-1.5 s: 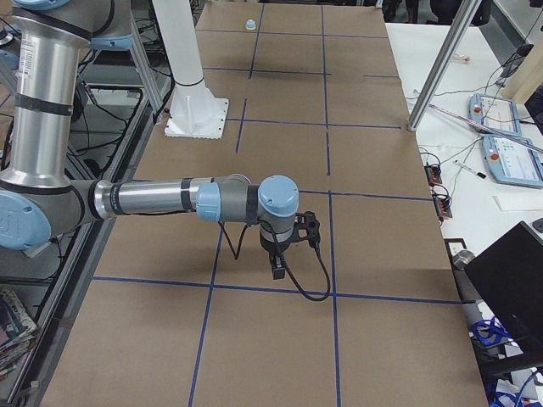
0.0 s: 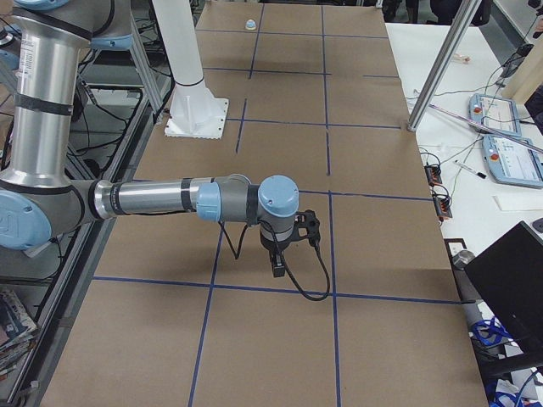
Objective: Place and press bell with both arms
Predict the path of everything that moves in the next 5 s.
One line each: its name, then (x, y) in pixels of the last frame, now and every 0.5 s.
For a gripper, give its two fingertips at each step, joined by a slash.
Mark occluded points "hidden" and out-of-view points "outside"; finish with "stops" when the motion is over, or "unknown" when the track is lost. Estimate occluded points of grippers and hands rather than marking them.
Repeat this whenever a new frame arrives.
small blue and white bell: (250, 25) (250, 25) (250, 25) (250, 25) (250, 25) (250, 25) (252, 27) (264, 40) (277, 53) (293, 82) (305, 107)
robot's left gripper: outside/(286, 4) (276, 13)/(273, 20) (261, 17)/(259, 24) (253, 21)/(250, 29) (252, 23)/(249, 30) (252, 25)/(248, 32) (252, 28)/(249, 33) (259, 37)/(258, 39) (277, 58)/(278, 59) (293, 83)/(295, 88) (307, 111)/(310, 119)

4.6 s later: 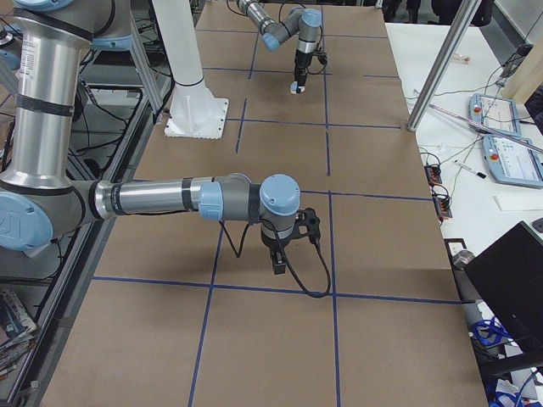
small blue and white bell: (296, 87) (307, 111) (307, 116) (306, 119) (305, 123) stops
robot's left gripper: (296, 89)/(298, 95) (307, 113)/(310, 121) (307, 117)/(310, 125) (305, 118)/(308, 127) (302, 118)/(306, 128) (307, 108)/(312, 119) (311, 76)/(315, 83) (305, 45)/(305, 52) (297, 33)/(296, 40) (295, 30)/(294, 37) (295, 29)/(294, 36)
robot's right gripper: (272, 239)/(277, 268) (272, 237)/(277, 266) (272, 237)/(277, 266) (272, 237)/(277, 265) (272, 236)/(277, 265) (273, 227)/(279, 255) (286, 209)/(292, 236) (305, 160)/(307, 184) (307, 111)/(305, 129) (299, 110)/(298, 115) (304, 115)/(304, 115)

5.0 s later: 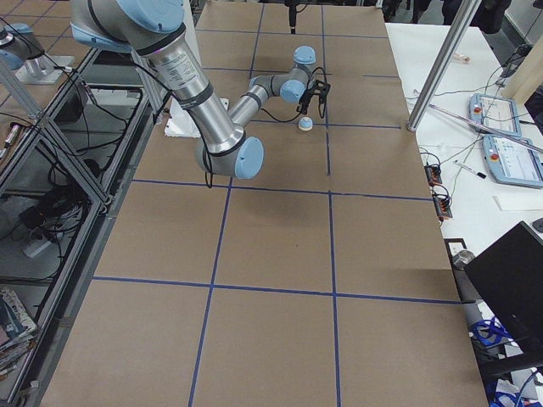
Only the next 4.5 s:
robot's left gripper: (295, 29)/(294, 36) (294, 28)/(293, 35) (294, 28)/(293, 35) (293, 28)/(292, 35) (296, 20)/(292, 28) (304, 1)/(298, 10) outside outside stops
robot's right gripper: (304, 115)/(304, 115) (304, 118)/(304, 118) (304, 118)/(304, 118) (308, 110)/(308, 110) (313, 132)/(311, 137) (302, 176)/(300, 198) (278, 224)/(279, 252) (267, 237)/(270, 265) stops

